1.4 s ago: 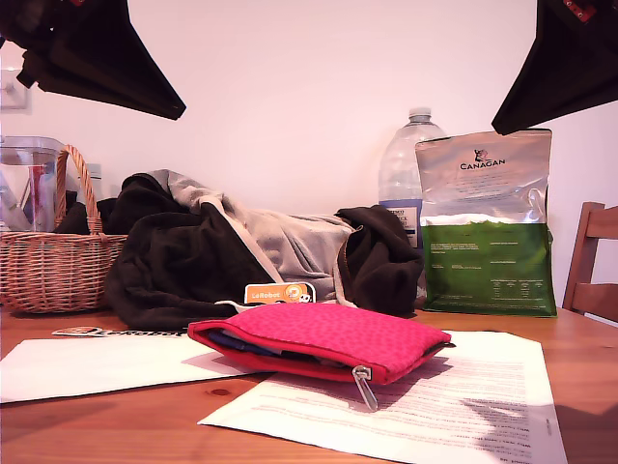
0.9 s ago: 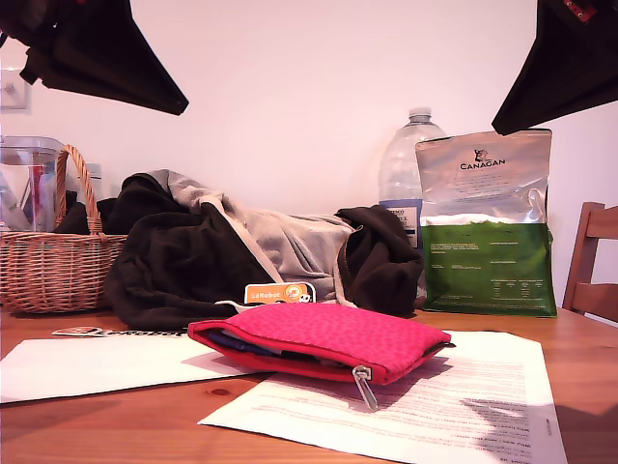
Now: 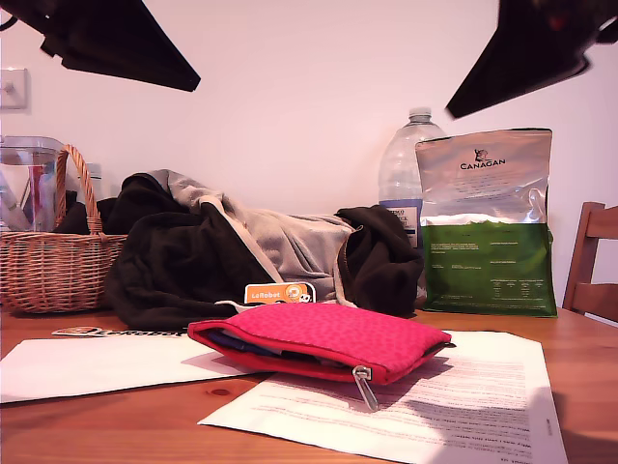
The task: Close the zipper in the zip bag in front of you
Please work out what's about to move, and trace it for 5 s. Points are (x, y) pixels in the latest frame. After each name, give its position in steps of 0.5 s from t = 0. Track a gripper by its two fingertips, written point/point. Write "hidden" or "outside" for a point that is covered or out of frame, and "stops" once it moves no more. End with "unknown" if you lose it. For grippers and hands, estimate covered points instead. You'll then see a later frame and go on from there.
pink zip pouch: (322, 341) (322, 341) (322, 341) (322, 341) (322, 341) (322, 341) (322, 341) (322, 341) (322, 344) (315, 339) (307, 319)
robot's left gripper: (197, 86)/(197, 86) (213, 116)/(213, 116) (243, 222)/(243, 222) (239, 225)/(239, 225) stops
robot's right gripper: (445, 114)/(446, 114) (425, 214)/(425, 213) (415, 251)/(412, 245) (412, 315)/(411, 314) (401, 332)/(401, 331) (415, 353)/(415, 352) (408, 360)/(400, 343) (391, 380)/(377, 349) (388, 400)/(375, 369) (382, 376)/(376, 359) (358, 321)/(358, 317)

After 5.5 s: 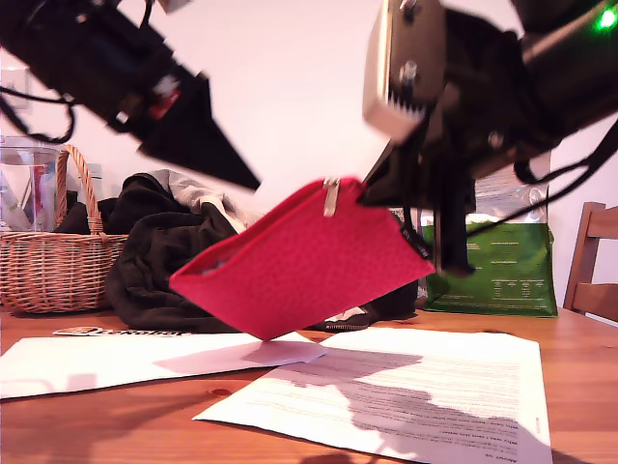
pink zip pouch: (300, 261) (294, 240) (293, 237) (292, 235) (292, 232) (293, 231) (295, 231) (295, 230) (296, 230) (292, 230) (277, 228)
robot's left gripper: (258, 187)/(258, 187) (296, 95)/(296, 95) (278, 84)/(278, 84) (284, 95)/(301, 95) (300, 129)/(320, 136) (311, 111)/(329, 116) (301, 117)/(316, 122) (309, 118)/(319, 121) (305, 119)/(306, 120) (303, 122)/(304, 122) (287, 98)/(287, 98)
robot's right gripper: (359, 202)/(360, 198) (339, 163)/(340, 160) (335, 130)/(336, 128) (335, 130)/(337, 128) (337, 130)/(339, 128) (339, 130)/(341, 129) (339, 130)/(341, 129) (337, 129)/(338, 128) (337, 129)/(338, 128) (336, 129)/(338, 128) (327, 127)/(328, 125)

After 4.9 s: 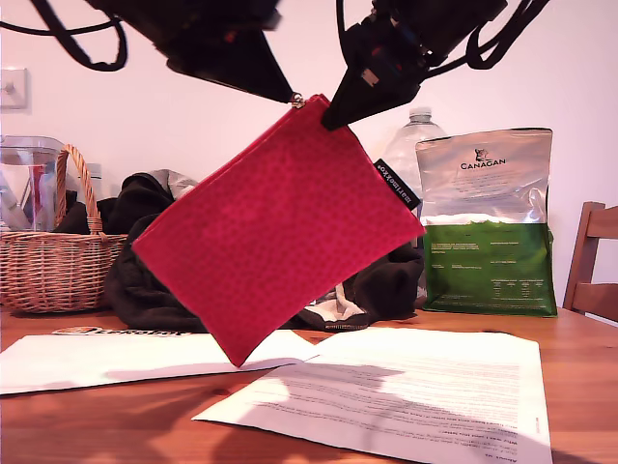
pink zip pouch: (278, 228) (264, 227) (261, 225) (256, 224) (252, 224) (235, 223) (217, 222) (197, 208) (207, 218) (253, 231) (243, 227)
robot's left gripper: (288, 97)/(288, 97) (271, 117)/(272, 117) (255, 118)/(256, 117) (266, 99)/(266, 98) (269, 88)/(269, 87) (271, 78)/(271, 77) (272, 66)/(272, 65) (274, 44)/(274, 42) (271, 49)/(271, 47) (263, 70)/(263, 69) (291, 67)/(293, 65)
robot's right gripper: (328, 127)/(330, 126) (318, 125)/(319, 122) (309, 117)/(309, 115) (309, 117)/(310, 114) (309, 113)/(309, 110) (300, 107)/(300, 104) (290, 105)/(290, 99) (274, 98)/(274, 88) (288, 103)/(288, 99) (330, 131)/(330, 127) (338, 145)/(339, 142)

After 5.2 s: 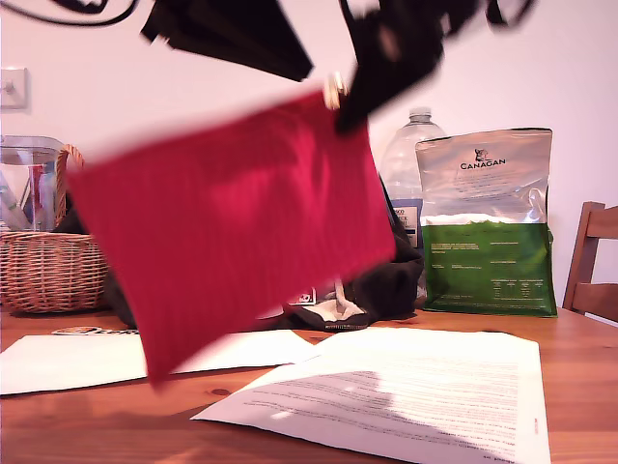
pink zip pouch: (232, 224) (215, 146) (218, 148) (238, 136) (266, 128) (310, 133) (293, 126) (283, 128) (289, 150) (280, 175) (270, 189)
robot's left gripper: (304, 77)/(306, 75) (302, 52)/(302, 52) outside outside outside outside outside outside outside outside (341, 12)/(342, 12)
robot's right gripper: (334, 131)/(335, 129) (334, 82)/(336, 82) (339, 80)/(342, 82) (320, 63)/(324, 67) (336, 32)/(339, 39) (329, 10)/(332, 18) outside/(325, 4) outside (339, 50)/(341, 56) (341, 61)/(341, 63) (356, 77)/(354, 77)

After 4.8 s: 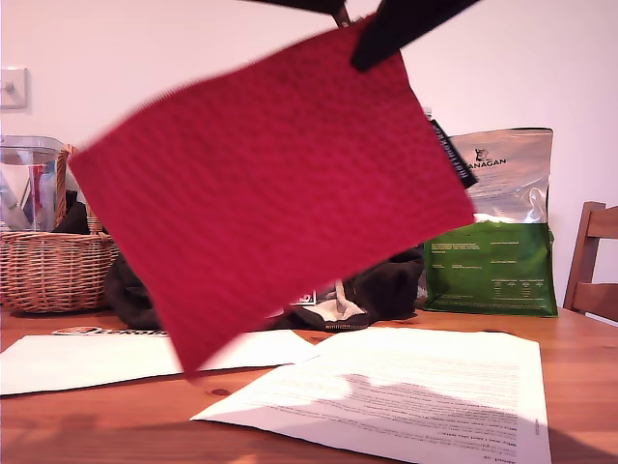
pink zip pouch: (272, 188) (270, 197) (280, 224) (283, 239) (293, 245) (301, 248) stops
printed paper sheet: (408, 392) (407, 393) (400, 395) (391, 397) stops
robot's left gripper: (341, 9)/(342, 10) (341, 19)/(341, 19) (348, 50)/(348, 51) (356, 55)/(356, 56) (367, 40)/(367, 41) (374, 44)/(374, 44) (349, 41)/(365, 49) (324, 70)/(343, 72) (347, 110)/(366, 111) (355, 101)/(376, 100) (363, 114)/(373, 115)
robot's right gripper: (356, 74)/(355, 75) (352, 79)/(350, 77) (360, 105)/(358, 103) (362, 131)/(360, 130) (371, 135)/(369, 134) (377, 146)/(375, 145) stops

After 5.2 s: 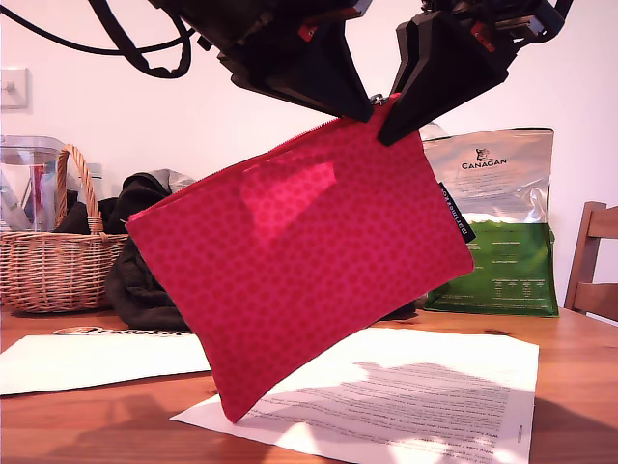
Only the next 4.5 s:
pink zip pouch: (302, 248) (299, 248) (296, 248) (303, 248) (330, 247) (357, 246) (343, 246) (334, 246) stops
printed paper sheet: (392, 396) (390, 396) (387, 396) (392, 396) (411, 392) (431, 388) (416, 388) (409, 389) stops
robot's left gripper: (364, 115)/(370, 115) (359, 113)/(364, 113) (349, 119)/(354, 119) (331, 128)/(336, 128) (316, 135)/(321, 136) (290, 128)/(290, 128) (334, 110)/(346, 108) (343, 134)/(355, 133) (336, 135)/(348, 133) (339, 133)/(351, 131)
robot's right gripper: (376, 146)/(374, 145) (376, 147)/(374, 146) (378, 148)/(376, 147) (387, 149)/(385, 148) (394, 150)/(392, 149) (417, 156)/(415, 155) (409, 154)/(407, 153) (401, 152)/(399, 151) stops

